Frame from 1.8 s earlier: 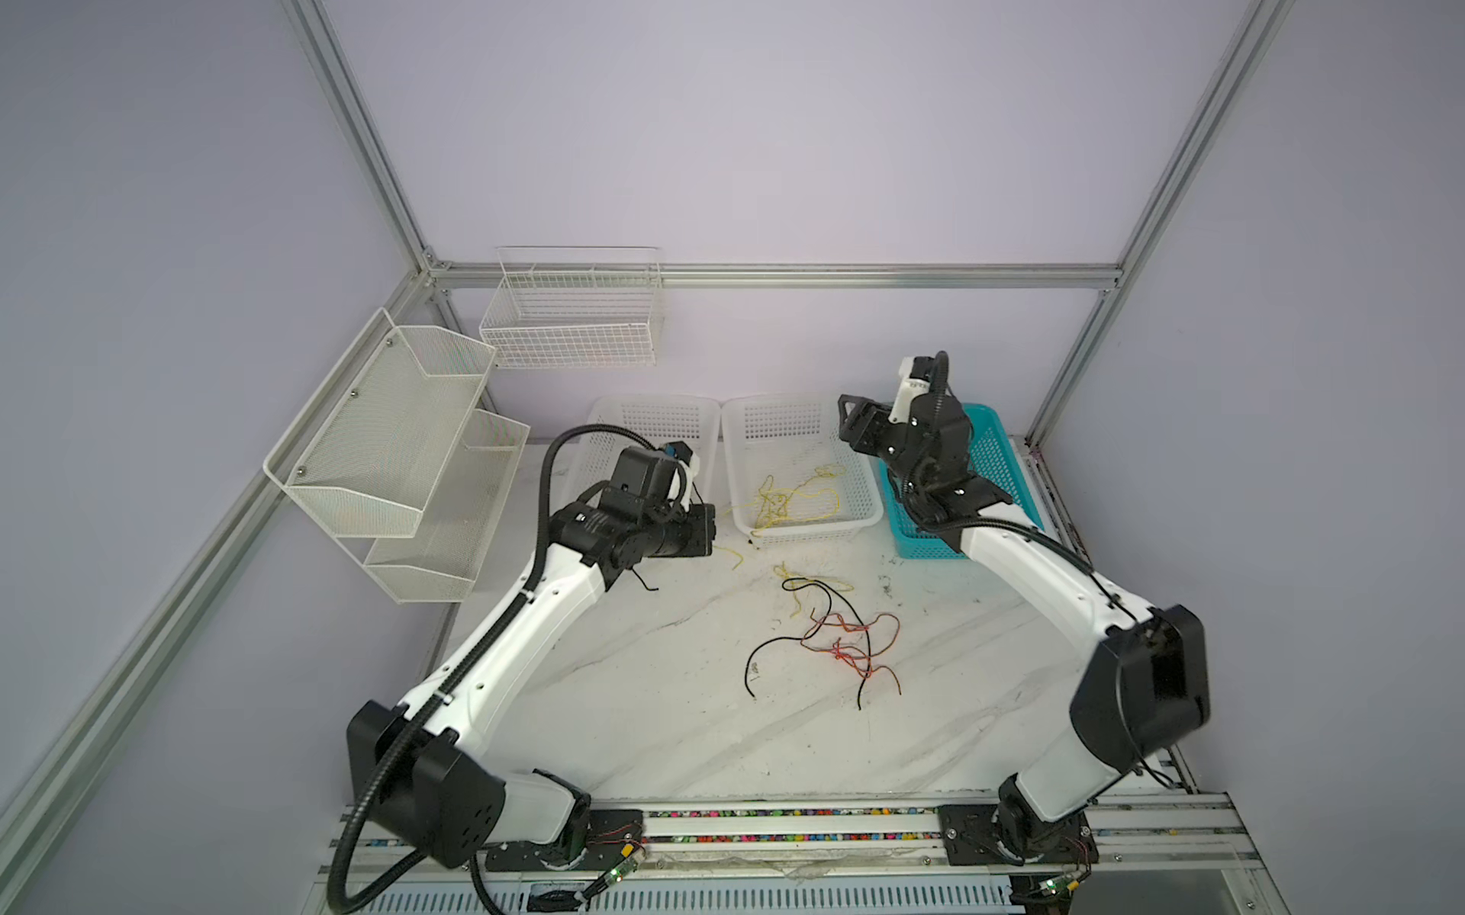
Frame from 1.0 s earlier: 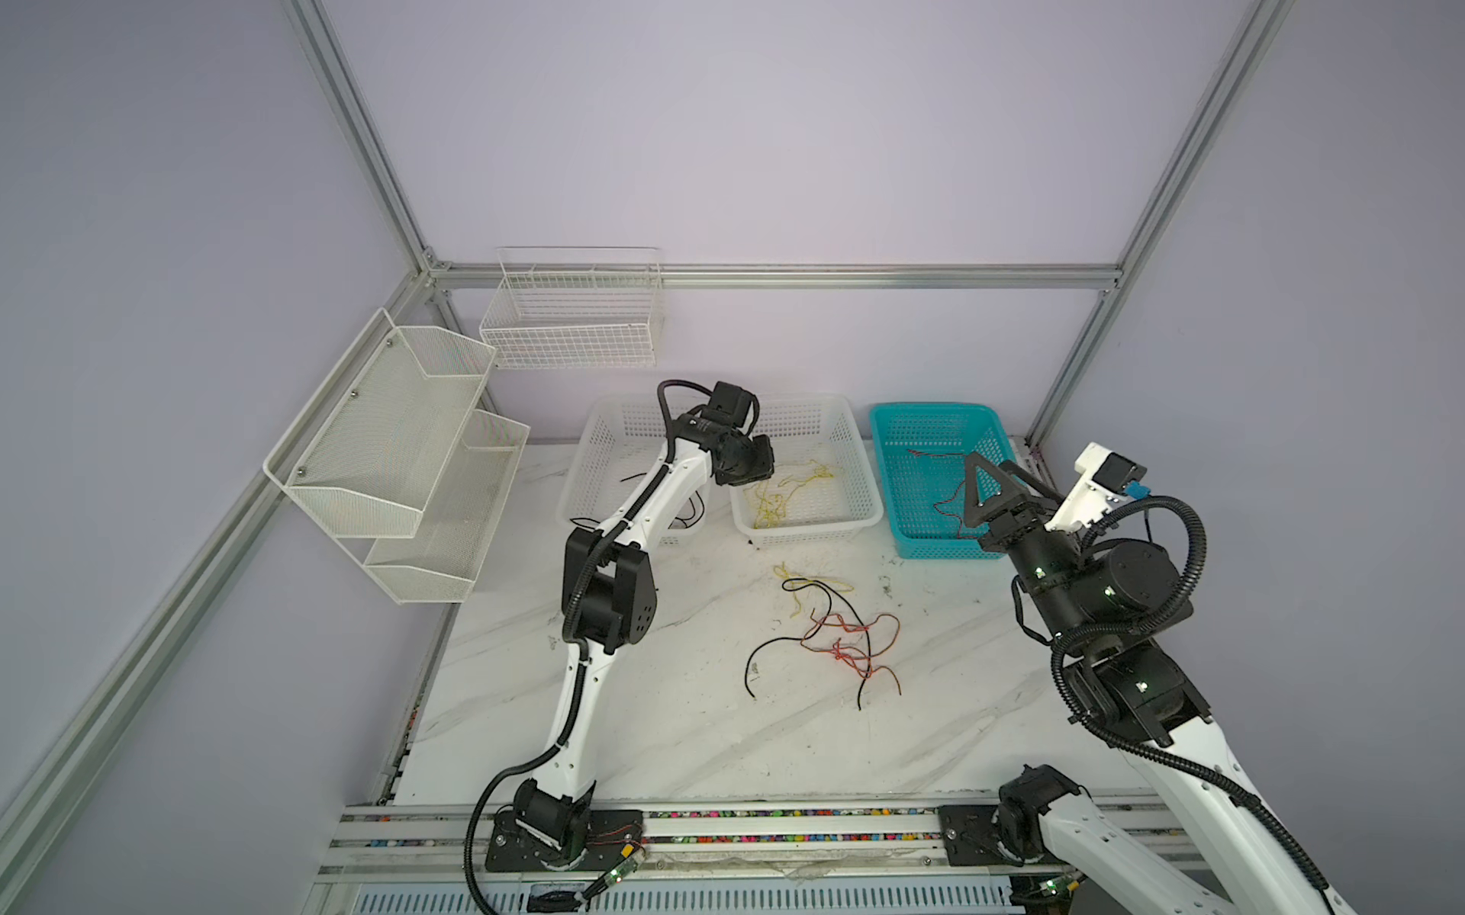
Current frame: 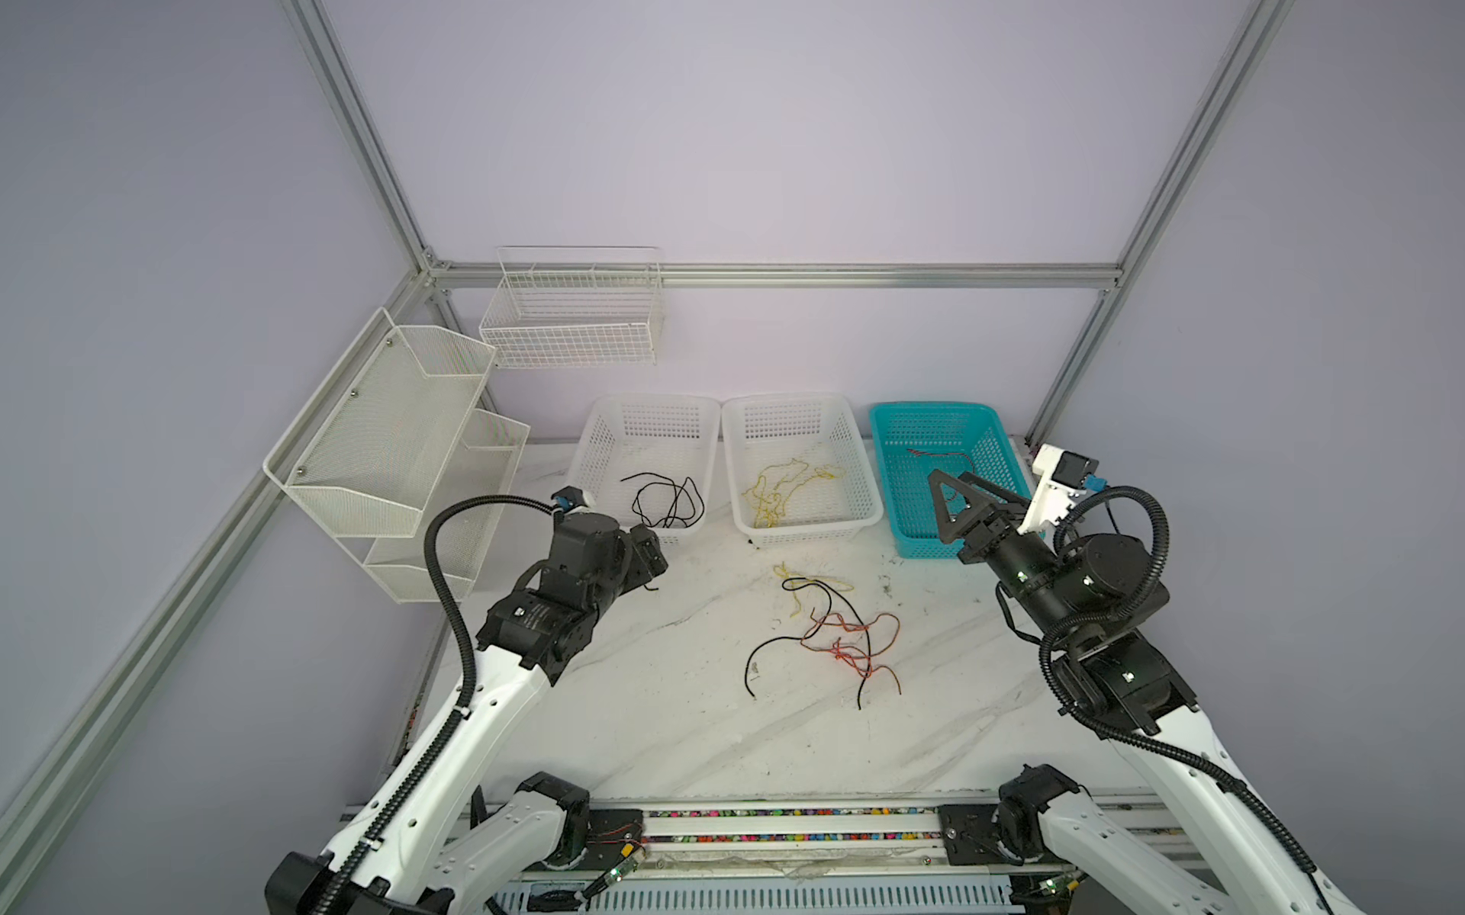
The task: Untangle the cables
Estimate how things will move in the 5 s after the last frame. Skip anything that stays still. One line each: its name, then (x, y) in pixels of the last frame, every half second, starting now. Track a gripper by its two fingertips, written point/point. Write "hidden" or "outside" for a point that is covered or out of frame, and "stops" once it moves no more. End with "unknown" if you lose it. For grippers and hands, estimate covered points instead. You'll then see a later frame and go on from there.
short black cable: (636, 570) hidden hidden hidden hidden (657, 510) (660, 492) (664, 495) (666, 499) (660, 494) (655, 490)
robot's left gripper: (606, 561)/(655, 537) (612, 584)/(648, 563) (621, 589)/(648, 573) (628, 581)/(640, 574) (631, 561)/(633, 561) (640, 462)/(641, 461) (650, 478)/(670, 474) (661, 449)/(705, 435) (675, 498)/(709, 490) (684, 500)/(686, 499) (648, 446)/(654, 446)
robot's right gripper: (933, 474)/(961, 477) (927, 477)/(955, 478) (924, 479)/(952, 478) (919, 482)/(945, 480) (924, 484)/(949, 481) (924, 483)/(947, 480) (921, 485)/(944, 481) (921, 486)/(943, 481) (923, 486)/(945, 481) (923, 486)/(945, 481) (908, 503)/(930, 500)

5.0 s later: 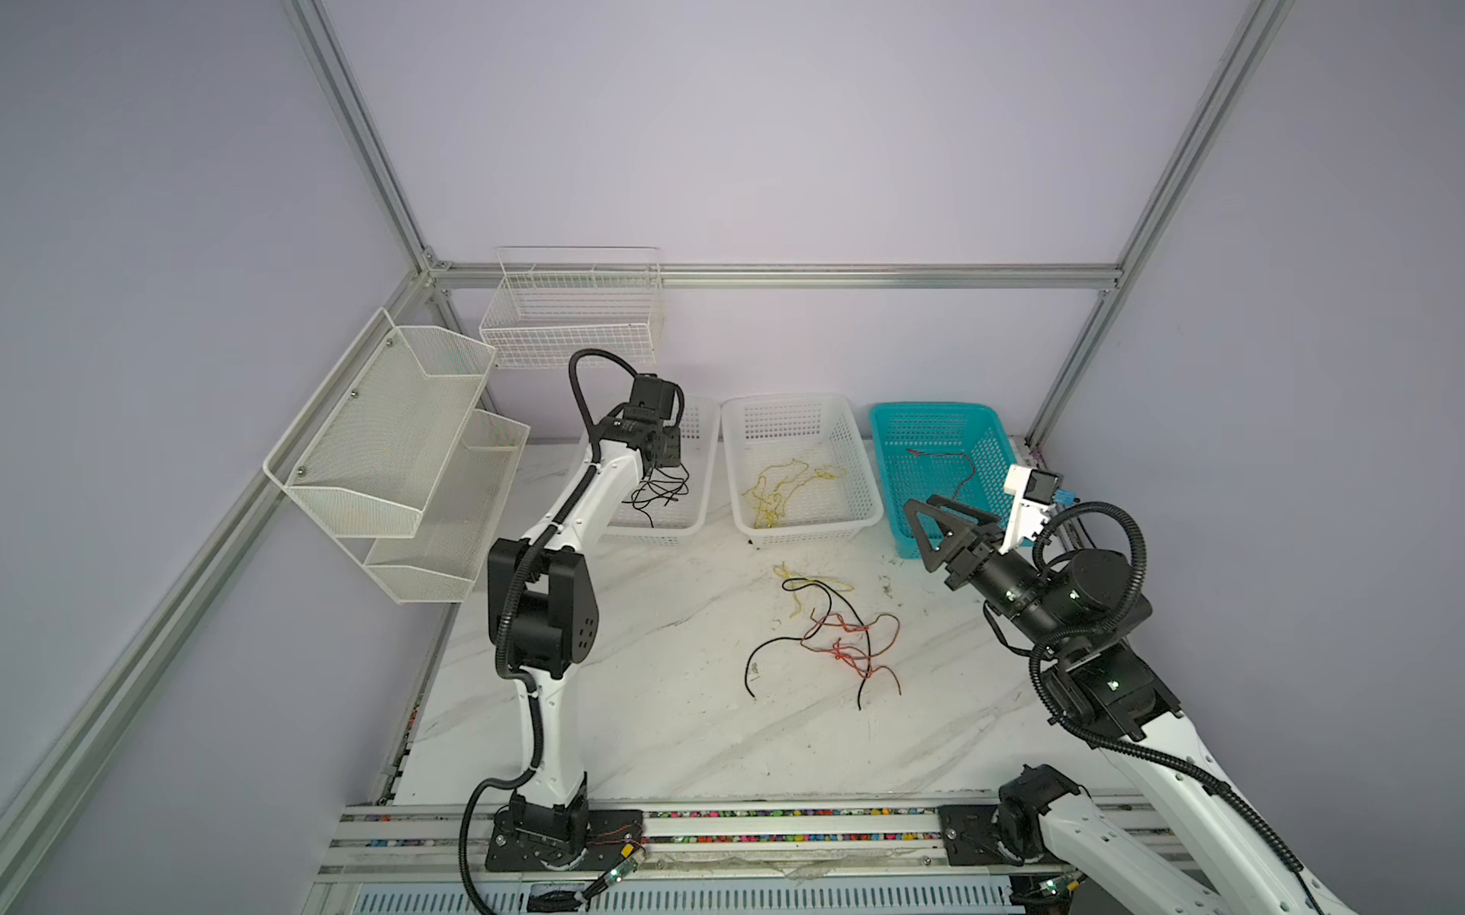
long black cable: (815, 629) (815, 629) (815, 629) (812, 627) (799, 619) (771, 590) (783, 541) (751, 492) (678, 458) (643, 451) (647, 464)
long red cable: (854, 640) (854, 640) (854, 640) (854, 641) (852, 642) (829, 647) stops
short red cable: (861, 661) (861, 661) (861, 661) (861, 661) (861, 661) (845, 654) (836, 650) stops
robot's left gripper: (648, 446)/(654, 446) (624, 443)/(663, 445) (615, 490)/(678, 485) (607, 585)/(669, 580) (610, 599)/(672, 599) (612, 599)/(673, 600) (615, 597)/(676, 599) (590, 596)/(654, 595) (537, 613)/(607, 603) (550, 614)/(620, 607) (553, 615)/(623, 608)
robot's right gripper: (908, 503)/(930, 500) (875, 529)/(899, 527) (816, 586)/(846, 583) (814, 594)/(839, 593) (816, 588)/(822, 587) (776, 550)/(779, 549) (804, 479)/(806, 478) (810, 428)/(813, 427) (691, 392)/(694, 391) (668, 379)/(671, 378) (679, 435)/(681, 434)

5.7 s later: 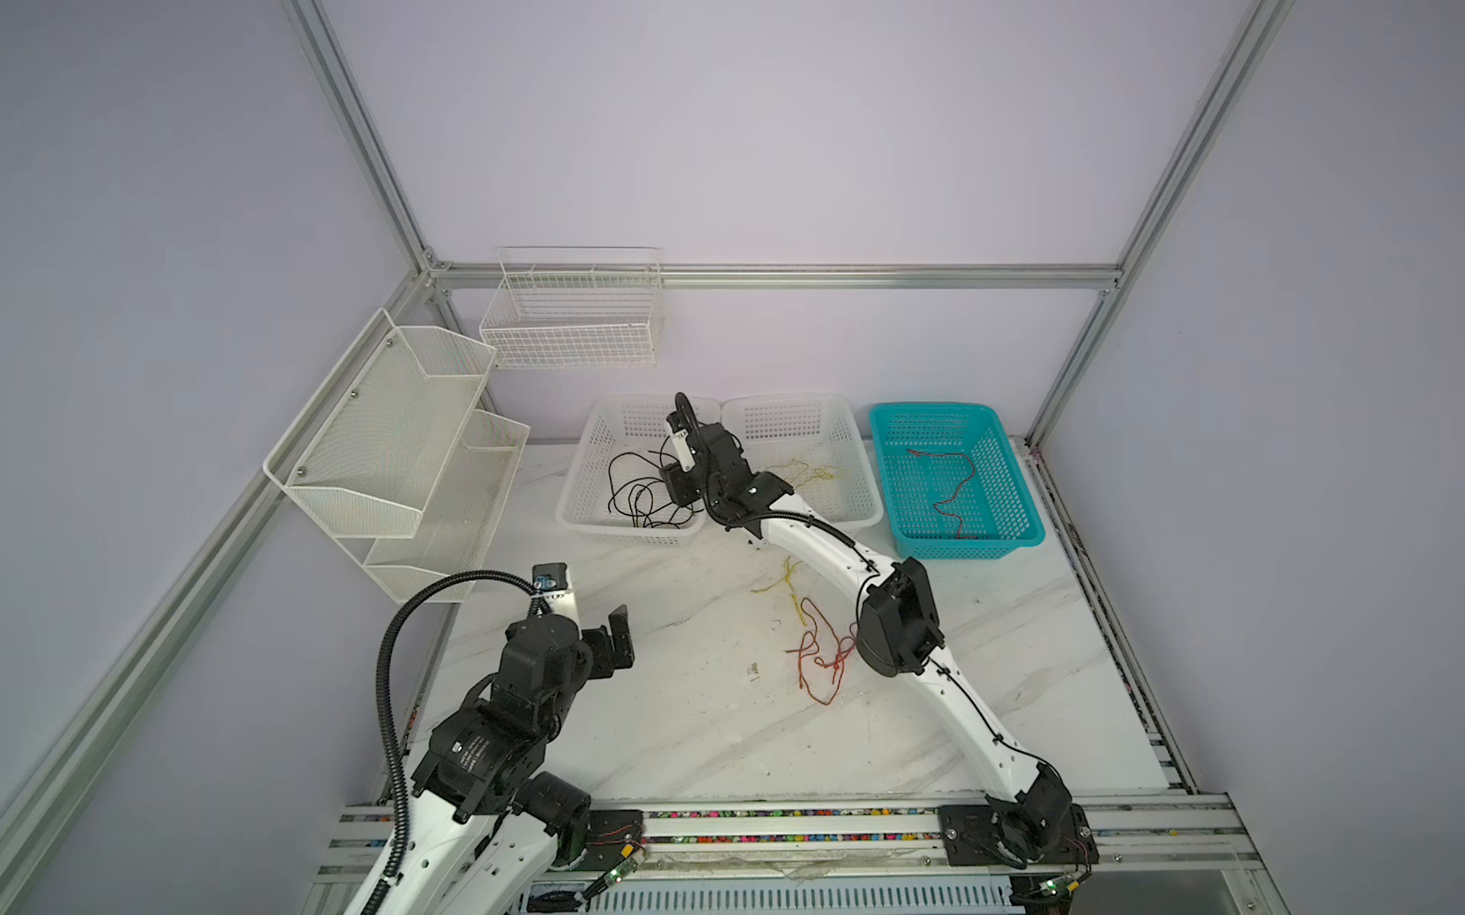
long red cable: (826, 652) (826, 652) (826, 652) (826, 652) (826, 650) (823, 624) (818, 614) (809, 629) (804, 636) (813, 620) (812, 618)
short red cable: (831, 647) (831, 647) (831, 647) (831, 647) (831, 646) (828, 620) (823, 608) (815, 620) (810, 625) (814, 613) (813, 613)
robot's left gripper: (556, 615)/(626, 609) (563, 615)/(631, 611) (585, 620)/(650, 620) (591, 621)/(656, 621) (593, 619)/(657, 619) (599, 621)/(662, 622) (674, 627)/(715, 624) (747, 632)/(770, 635) (782, 645)/(795, 654) stops
robot's right gripper: (661, 469)/(689, 455) (717, 442)/(755, 430) (800, 570)/(837, 561) (803, 618)/(822, 615) (811, 622)/(814, 622) (821, 584)/(823, 584) (799, 581)/(800, 580) (784, 610)/(785, 609) (784, 611)/(784, 609) (796, 593)/(796, 592) (794, 592)/(794, 591)

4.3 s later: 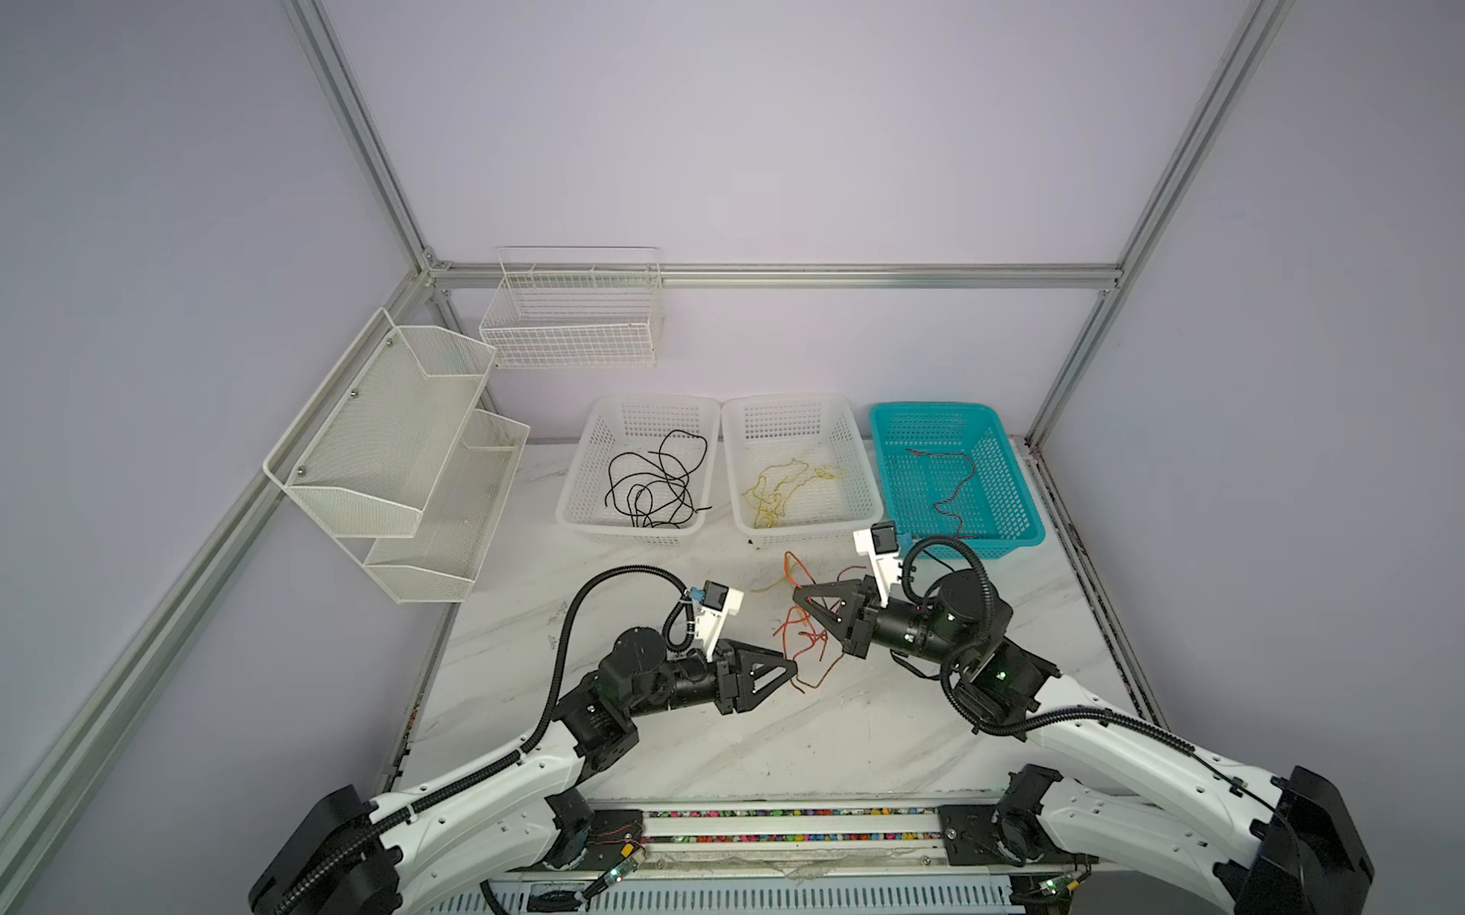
long red cable: (813, 622) (813, 618) (811, 619) (813, 621) (818, 622) (810, 617) (806, 613) (801, 634) stops
short red cable: (815, 613) (813, 613) (813, 613) (824, 617) (849, 610) (866, 594) (882, 593) (870, 630) (863, 650) stops
robot's left gripper: (782, 658)/(794, 668) (787, 652)/(795, 659) (791, 649)/(794, 652) (788, 654)/(788, 654) (751, 675)/(752, 676) (702, 675)/(703, 675) (655, 670)/(657, 670) (658, 671)/(659, 671) (680, 676)/(682, 676) (688, 667)/(689, 666) (692, 661)/(693, 661)
robot's right gripper: (796, 594)/(797, 593) (794, 593)/(795, 592) (793, 594)/(793, 592) (810, 581)/(811, 580) (870, 545)/(872, 545) (907, 539)/(909, 539) (978, 543)/(981, 545) (915, 558)/(917, 559) (861, 598)/(883, 602) (828, 664)/(851, 667) (826, 672)/(842, 689)

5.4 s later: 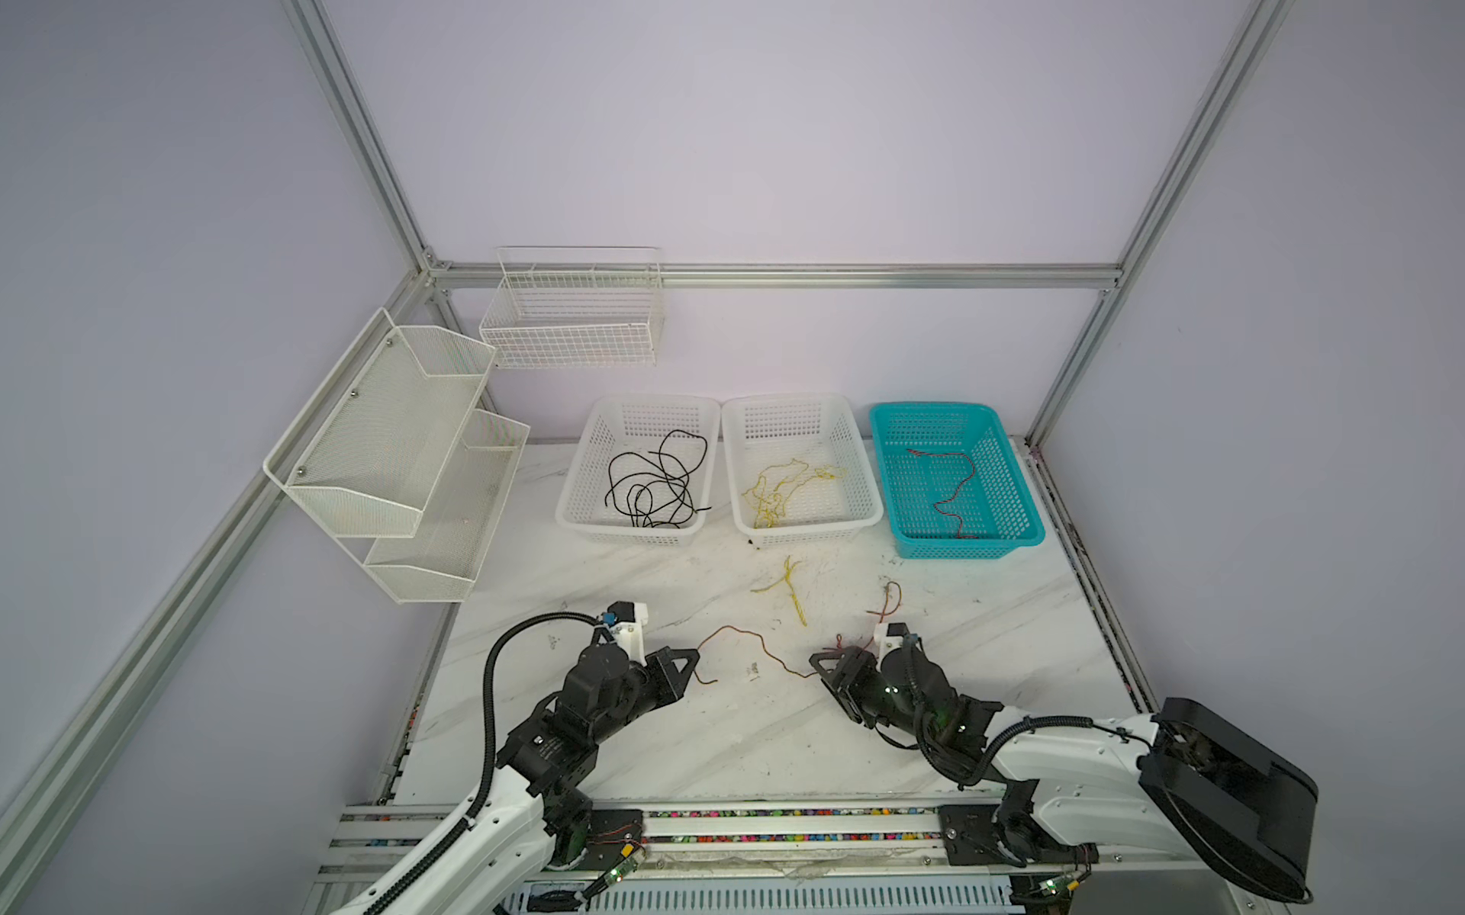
long red cable: (803, 640) (800, 629) (797, 618) (802, 611) (808, 607) (815, 602) (802, 628) (791, 656) (783, 677) (779, 686) (775, 690)
short red cable: (861, 647) (857, 623) (852, 600) (850, 574) (849, 549) (847, 524) (811, 547) (785, 567) (766, 582) (760, 586) (754, 582)
robot's left gripper: (695, 655)/(696, 654) (698, 643)/(699, 642) (697, 638)/(698, 637) (697, 648)/(707, 644) (680, 646)/(719, 640) (690, 607)/(736, 603) (697, 551)/(743, 543) (698, 533)/(737, 517) (709, 531)/(732, 521) (712, 539)/(726, 535) (717, 548)/(719, 548)
robot's right gripper: (814, 658)/(826, 678) (809, 647)/(818, 664) (803, 636)/(806, 642) (809, 603)/(810, 605) (829, 614)/(831, 615) (835, 605)/(837, 605) (815, 634)/(817, 633) (800, 657)/(801, 655) (796, 670)/(797, 668) (785, 676)/(786, 674) (784, 676)/(785, 674)

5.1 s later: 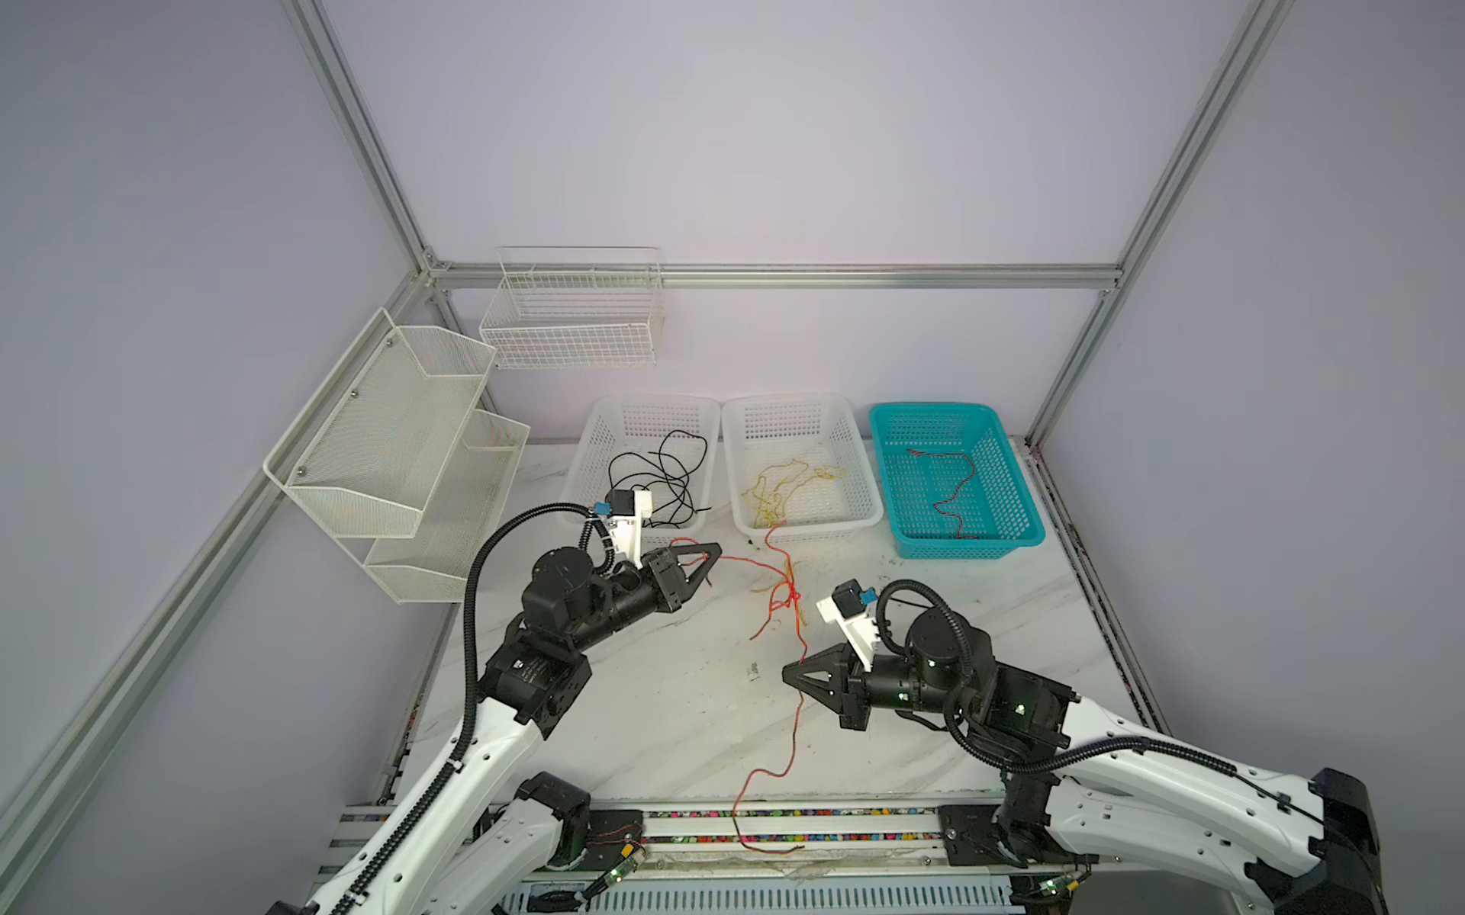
long red cable: (774, 691) (777, 673) (803, 626) (845, 560) (910, 476) (940, 439) (936, 455) (938, 464) (937, 460) (934, 464) (932, 474)
short red cable: (753, 581) (753, 591) (743, 609) (727, 633) (709, 634) stops
robot's left gripper: (717, 549)/(718, 549) (724, 564)/(725, 564) (719, 599)/(720, 599) (689, 625)/(690, 624) (666, 615)/(668, 615) stops
robot's right gripper: (784, 676)/(785, 674) (790, 651)/(791, 649) (808, 609)/(810, 607) (875, 541)/(877, 540) (954, 441)/(957, 442) (1004, 437)/(1005, 440) (1013, 469)/(1013, 472) (991, 491)/(991, 494) (1016, 478)/(1017, 481) (993, 474)/(994, 477) (960, 477)/(962, 479)

